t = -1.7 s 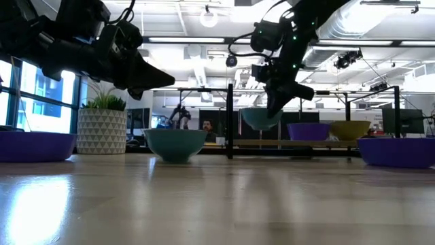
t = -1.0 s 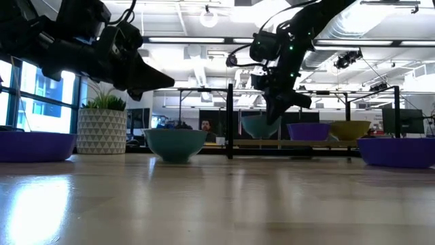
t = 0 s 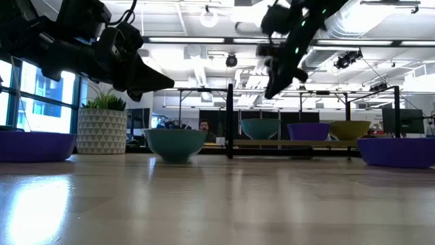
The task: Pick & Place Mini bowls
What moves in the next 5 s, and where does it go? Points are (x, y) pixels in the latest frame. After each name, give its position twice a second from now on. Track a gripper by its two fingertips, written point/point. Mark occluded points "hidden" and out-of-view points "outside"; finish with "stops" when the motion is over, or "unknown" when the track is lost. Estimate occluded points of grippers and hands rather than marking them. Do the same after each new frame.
purple bowl: (33, 146) (33, 146) (33, 146) (33, 146) (33, 146) (33, 146) (33, 146) (40, 141) (70, 119) (142, 121) (222, 127)
robot's left gripper: (174, 84)/(174, 84) (174, 85)/(174, 85) (176, 94)/(176, 94) (169, 92)/(169, 92) (156, 82)/(156, 82) (71, 116)/(71, 116) (47, 117)/(49, 117) (47, 143)/(47, 146) (63, 117)/(62, 117) (172, 85)/(172, 85) (226, 119)/(226, 119)
robot's right gripper: (268, 98)/(266, 97) (268, 77)/(268, 77) (273, 64)/(273, 64) (274, 55)/(274, 55) (292, 56)/(292, 56) (293, 60)/(293, 60) stops

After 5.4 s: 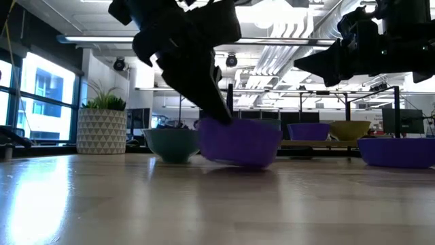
purple bowl: (240, 143) (236, 152) (235, 152) (235, 152) (235, 152) (235, 152) (236, 152) (241, 145) (253, 137) (273, 128) (294, 118)
robot's left gripper: (228, 126)/(227, 126) (216, 100)/(212, 98) (221, 48)/(221, 48) (186, 62)/(186, 62) (179, 68)/(178, 68) (179, 68)/(179, 68) (178, 72)/(178, 72) (178, 72)/(178, 72) (178, 70)/(178, 70) stops
robot's right gripper: (293, 64)/(293, 64) (293, 65)/(293, 65) (291, 61)/(291, 61) (278, 52)/(278, 53) (266, 88)/(261, 89) (266, 120)/(269, 123) (254, 139)/(260, 142) (252, 142)/(252, 142) (275, 105)/(275, 105) (302, 84)/(302, 84) (304, 99)/(304, 99)

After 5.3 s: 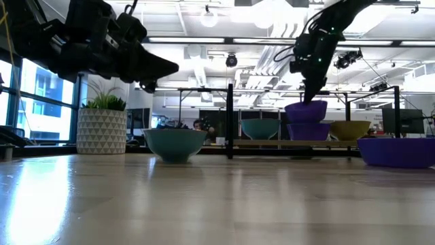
purple bowl: (306, 112) (305, 117) (306, 121) (305, 126) stops
teal bowl: (175, 145) (175, 145) (175, 145) (175, 145) (175, 145) (175, 145) (175, 145) (175, 145) (175, 145) (178, 135) (224, 127)
robot's left gripper: (178, 68)/(178, 68) (178, 69)/(178, 68) (178, 69)/(178, 69) (178, 69)/(178, 69) (178, 69)/(178, 68) (178, 70)/(178, 70) (177, 82)/(177, 82) (177, 107)/(175, 106) (166, 135)/(162, 139) (167, 141)/(167, 142) (236, 113)/(236, 113)
robot's right gripper: (305, 105)/(305, 105) (304, 110)/(304, 110) (305, 113)/(306, 113) (305, 113)/(305, 113) (304, 112)/(304, 112) (287, 89)/(287, 89) (291, 70)/(291, 70) (293, 67)/(293, 67) (292, 63)/(292, 63) stops

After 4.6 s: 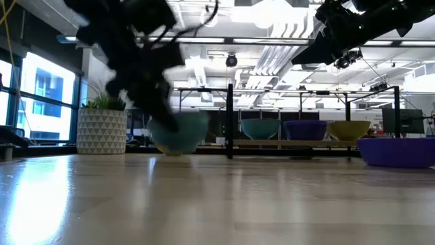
teal bowl: (179, 132) (236, 126) (247, 132) (251, 146) stops
robot's left gripper: (179, 130)/(179, 130) (240, 124)/(241, 124) (252, 134)/(252, 135) (246, 139)/(247, 141) (250, 104)/(250, 104) (240, 78)/(240, 77) (213, 81)/(213, 81) (203, 88)/(203, 88) (204, 83)/(204, 83) (204, 79)/(204, 79) (205, 79)/(205, 79)
robot's right gripper: (291, 62)/(291, 62) (291, 62)/(291, 62) (291, 62)/(291, 62) (292, 63)/(292, 63) (292, 63)/(292, 63) (291, 64)/(291, 64) (275, 74)/(275, 74) (266, 93)/(267, 97) (263, 94)/(266, 99) (262, 99)/(262, 100) (254, 105)/(260, 110)

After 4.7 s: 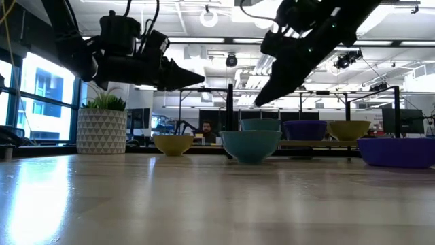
teal bowl: (251, 146) (251, 146) (251, 146) (251, 146) (251, 146) (251, 146) (254, 146) (261, 117) (278, 88) (276, 78) (266, 96)
robot's left gripper: (205, 79)/(205, 79) (205, 80)/(205, 80) (204, 86)/(204, 86) stops
robot's right gripper: (256, 102)/(256, 105) (258, 115)/(264, 119) (265, 126)/(269, 129) (275, 118)/(268, 113) (285, 126)/(272, 121) (277, 143)/(268, 138) (270, 144)/(269, 143) (275, 113)/(274, 113) (286, 84)/(285, 84) (278, 72)/(278, 72) (265, 92)/(265, 92)

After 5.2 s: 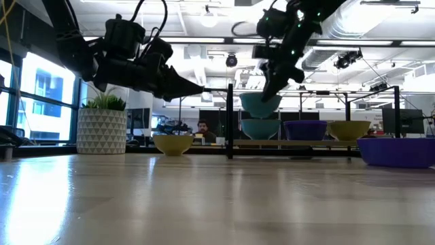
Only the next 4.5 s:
teal bowl: (260, 105) (261, 119) stops
robot's right gripper: (263, 101)/(263, 101) (264, 116)/(264, 115) (264, 119)/(264, 119) (264, 118)/(262, 117) (264, 103)/(263, 103) (263, 109)/(263, 108) (270, 94)/(270, 94) (325, 103)/(325, 103) (341, 120)/(344, 118) (340, 125)/(342, 123)

